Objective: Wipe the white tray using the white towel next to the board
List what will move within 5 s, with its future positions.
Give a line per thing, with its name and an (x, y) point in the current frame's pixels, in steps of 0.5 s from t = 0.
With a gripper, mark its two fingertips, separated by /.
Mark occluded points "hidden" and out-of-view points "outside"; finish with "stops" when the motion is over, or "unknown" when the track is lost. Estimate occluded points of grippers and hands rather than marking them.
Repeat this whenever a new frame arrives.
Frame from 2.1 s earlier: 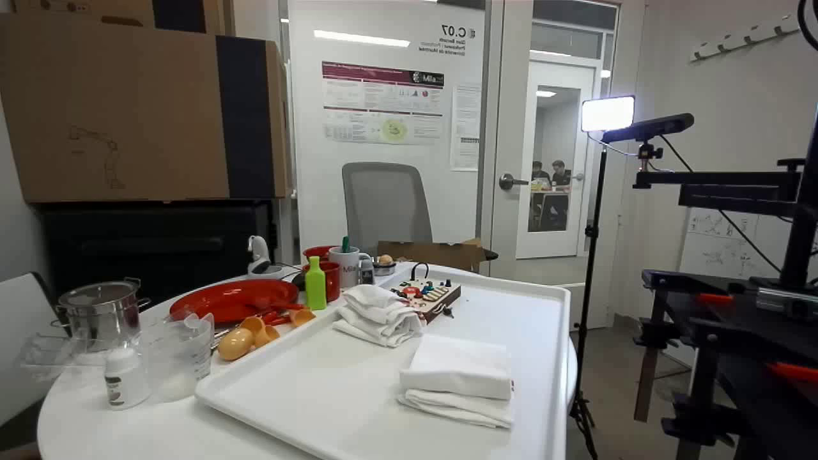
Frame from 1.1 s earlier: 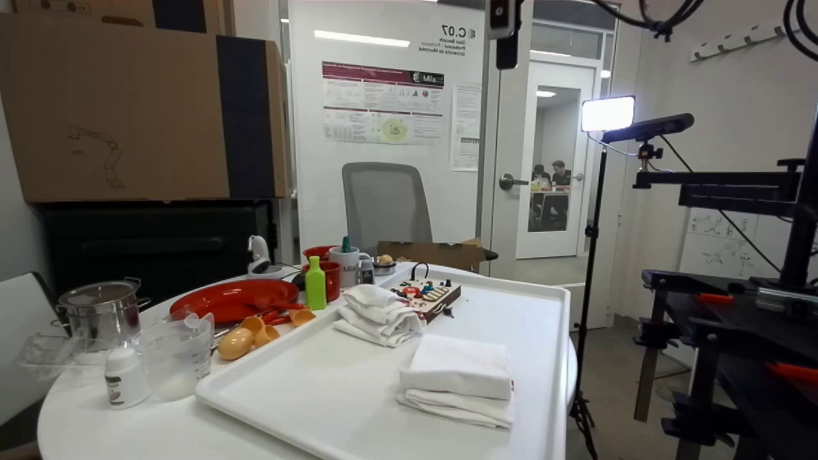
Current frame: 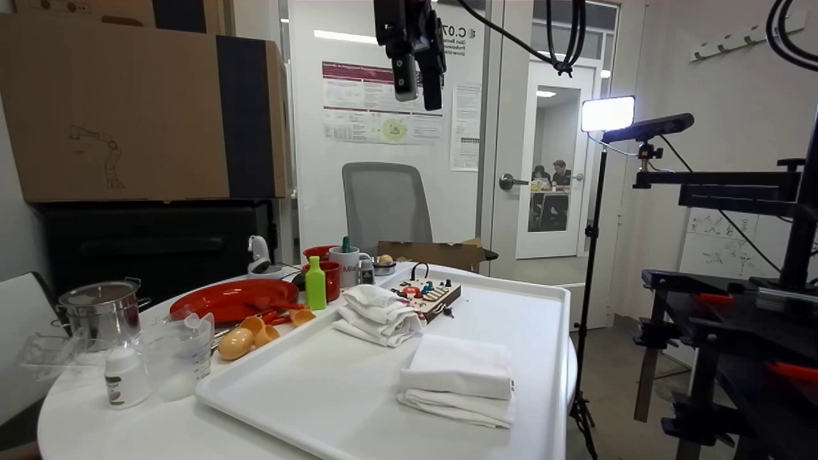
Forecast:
gripper: (431, 110)/(405, 102) (409, 152)/(378, 160) (407, 209)/(375, 226) (407, 251)/(371, 267) (404, 255)/(367, 271) (384, 256)/(347, 271) (391, 259)/(356, 274) (395, 279)/(361, 297) (395, 283)/(363, 302) (405, 304)/(375, 327) (401, 319)/(382, 335)

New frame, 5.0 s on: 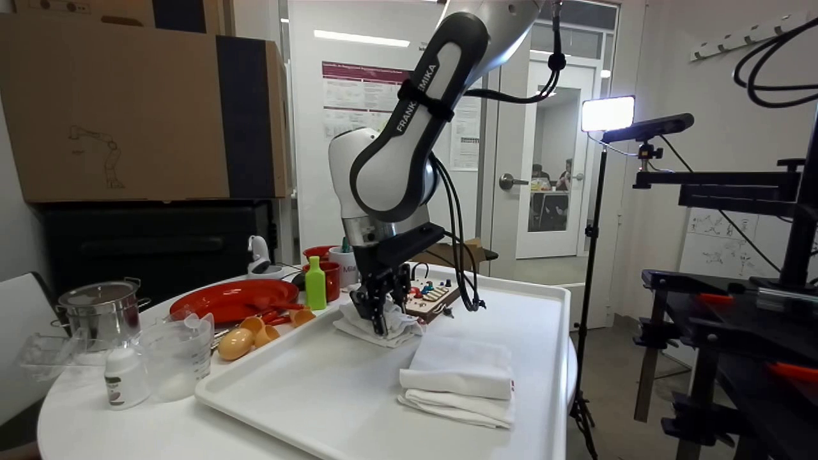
crumpled white towel: (377, 322) (375, 323) (359, 335) (337, 354) (329, 365) (319, 369) (304, 382) (297, 377) (330, 344) (356, 324) (353, 334)
gripper: (401, 319)/(382, 335) (392, 325)/(386, 330) (377, 335)/(372, 342) (362, 347)/(357, 355) (356, 349)/(351, 358) (348, 355)/(342, 364) (327, 372)/(319, 382) (329, 372)/(321, 382) (355, 339)/(349, 346) (382, 321)/(376, 327) (367, 331)/(361, 338)

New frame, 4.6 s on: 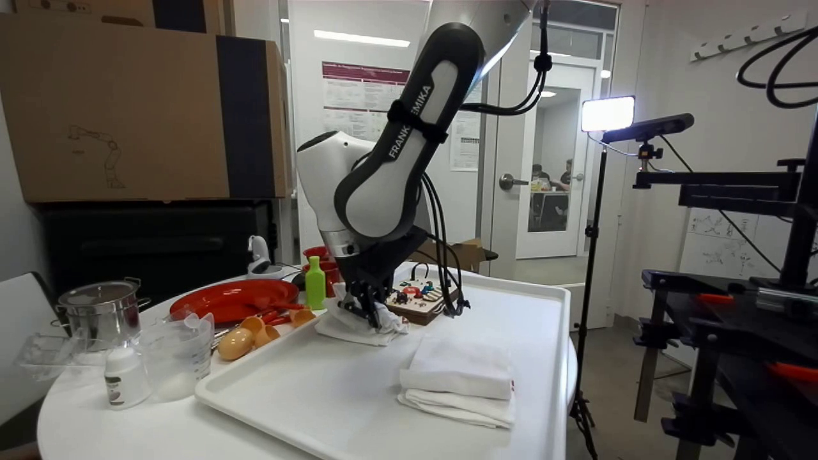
crumpled white towel: (360, 321) (351, 338) (343, 354) (338, 370) (334, 386) (360, 391) (370, 374) (373, 346) (387, 326) (376, 337) (349, 363)
folded white towel with red stripe: (458, 379) (458, 379) (458, 379) (458, 379) (462, 379) (481, 378) stops
gripper: (383, 320)/(377, 326) (363, 337)/(357, 344) (366, 354)/(360, 362) (363, 370)/(359, 380) (362, 389)/(359, 400) (398, 391)/(396, 402) (398, 384)/(395, 394) (395, 344)/(391, 352) (407, 325)/(403, 332) (407, 331)/(403, 339) (372, 354)/(367, 363)

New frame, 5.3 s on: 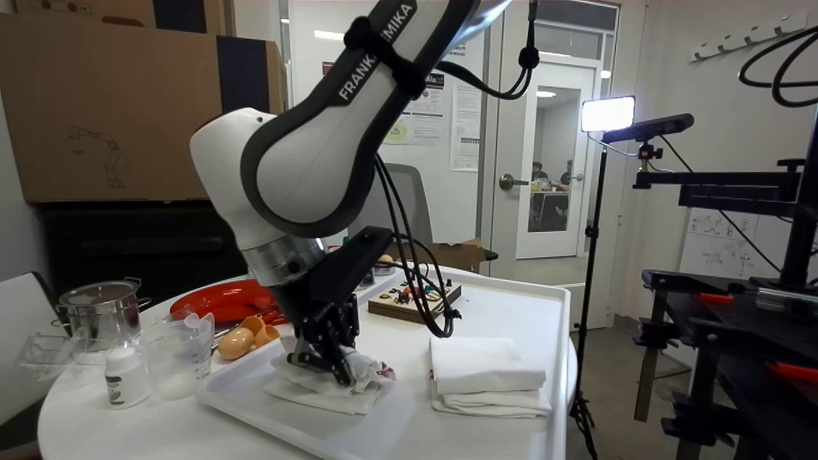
crumpled white towel: (329, 379) (309, 397) (329, 371) (360, 337) (375, 325) (387, 327) (385, 337) (379, 348) (373, 360) (343, 378) (323, 385)
folded white towel with red stripe: (487, 378) (487, 378) (487, 378) (487, 378) (487, 378) (487, 378) (487, 383) (487, 388) (487, 394) (479, 401) (477, 401)
gripper: (356, 371)/(350, 381) (333, 388)/(326, 400) (354, 364)/(348, 374) (383, 331)/(377, 338) (393, 324)/(387, 330) (403, 325)/(397, 331) (422, 329)/(417, 335) (406, 341)/(401, 348) (402, 354)/(398, 362) (375, 369)/(370, 379) (352, 373)/(346, 383)

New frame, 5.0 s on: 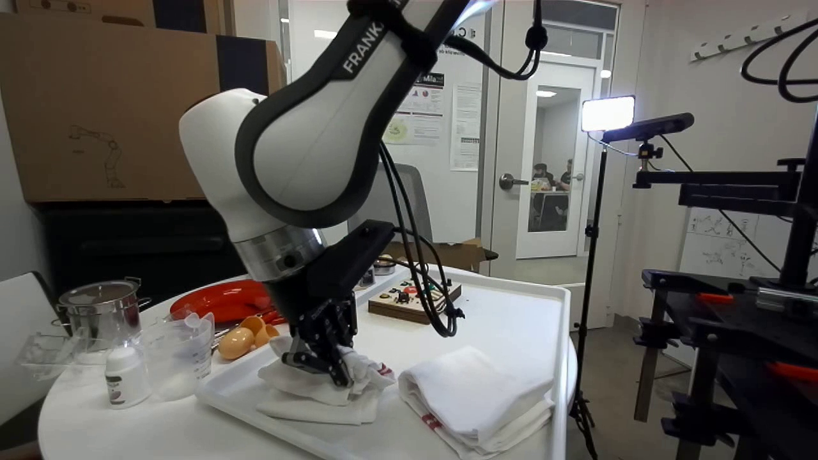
crumpled white towel: (323, 385) (340, 366) (360, 340) (367, 331) (340, 346) (310, 369) (308, 371) (335, 347) (359, 329) (363, 325) (362, 323)
gripper: (352, 373)/(346, 383) (366, 359)/(360, 368) (379, 334)/(373, 341) (396, 324)/(390, 330) (362, 344)/(355, 350) (338, 367)/(331, 374) (333, 375)/(325, 383) (361, 343)/(354, 349) (382, 327)/(376, 332) (386, 324)/(372, 336) (387, 294)/(354, 315)

